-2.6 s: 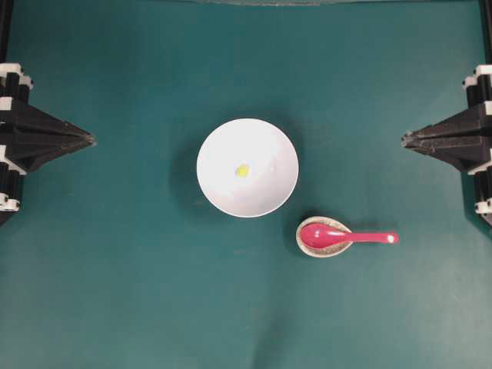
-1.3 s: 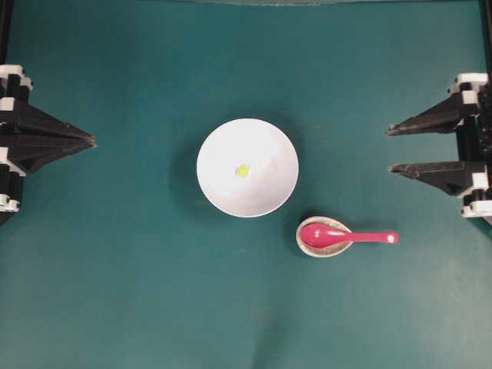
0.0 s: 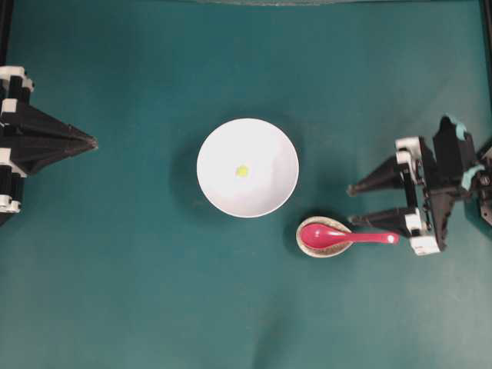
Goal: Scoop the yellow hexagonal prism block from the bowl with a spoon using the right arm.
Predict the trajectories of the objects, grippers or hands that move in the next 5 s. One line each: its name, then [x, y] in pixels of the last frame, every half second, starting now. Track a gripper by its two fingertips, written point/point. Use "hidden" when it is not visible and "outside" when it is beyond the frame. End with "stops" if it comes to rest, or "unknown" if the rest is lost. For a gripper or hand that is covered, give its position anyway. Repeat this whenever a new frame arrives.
red soup spoon: [344, 237] [344, 237] [344, 237] [344, 237] [344, 237] [344, 237] [344, 237] [344, 238] [345, 238] [328, 203] [303, 179]
robot's right gripper: [360, 227]/[355, 182] [363, 249]/[360, 206] [362, 260]/[358, 219] [362, 254]/[360, 214] [364, 253]/[361, 217] [363, 256]/[360, 219] [363, 255]/[360, 219] [362, 250]/[360, 224] [367, 250]/[363, 222] [350, 217]/[347, 187] [325, 184]/[324, 155]

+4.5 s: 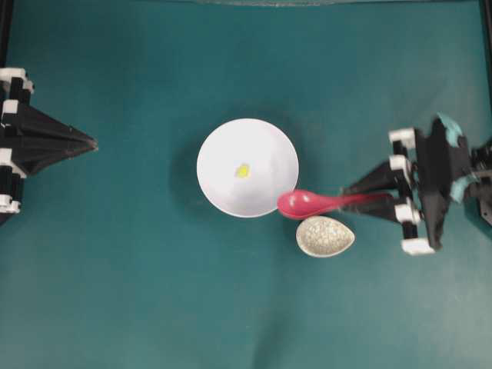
red soup spoon: [328, 203] [303, 179] [281, 159] [276, 158] [281, 158] [282, 159] [277, 169] [268, 169] [252, 164] [248, 160] [244, 156]
yellow hexagonal prism block: [242, 171] [242, 171] [242, 171] [242, 171] [242, 171] [242, 171] [242, 171] [235, 168] [219, 162] [215, 159] [211, 156]
robot's right gripper: [350, 218]/[347, 187] [325, 184]/[325, 155] [301, 169]/[302, 141] [292, 170]/[293, 143] [300, 166]/[305, 141] [292, 169]/[298, 144] [293, 179]/[298, 155] [282, 179]/[287, 154] [261, 172]/[266, 147] [252, 167]/[257, 142] [251, 165]/[257, 139]

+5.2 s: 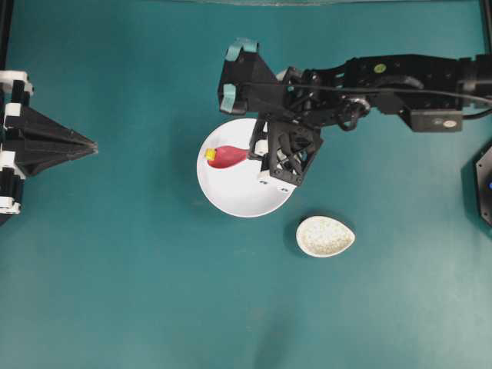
red soup spoon: [242, 155] [236, 135] [238, 107] [261, 88] [264, 84] [264, 83] [266, 85] [275, 95] [281, 101] stops
yellow hexagonal prism block: [210, 155] [201, 134] [205, 106] [229, 86] [232, 82] [232, 80] [235, 83] [245, 94] [252, 101] stops
robot's right gripper: [251, 162]/[256, 136] [247, 143]/[252, 114] [253, 119]/[257, 87] [287, 103]/[291, 68] [292, 101]/[296, 64] [291, 98]/[295, 61] [295, 102]/[299, 66] [301, 111]/[304, 76] [306, 114]/[309, 80] [306, 115]/[309, 81] [304, 112]/[308, 77]

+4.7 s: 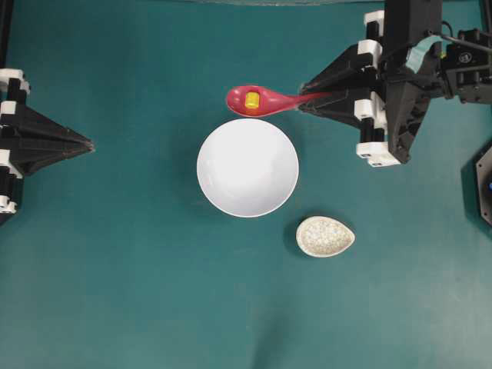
red soup spoon: [281, 101] [277, 96] [275, 94] [274, 93] [273, 93] [273, 93] [273, 93] [272, 91] [272, 90] stops
yellow hexagonal prism block: [252, 100] [248, 96] [245, 93] [244, 93] [243, 92] [243, 92] [243, 92] [243, 91] [242, 89] stops
robot's right gripper: [306, 114]/[309, 80] [302, 110]/[305, 74] [300, 110]/[304, 74] [298, 108]/[301, 73] [298, 109]/[301, 73] [298, 108]/[301, 73] [298, 108]/[301, 73] [298, 108]/[301, 72] [297, 106]/[300, 70] stops

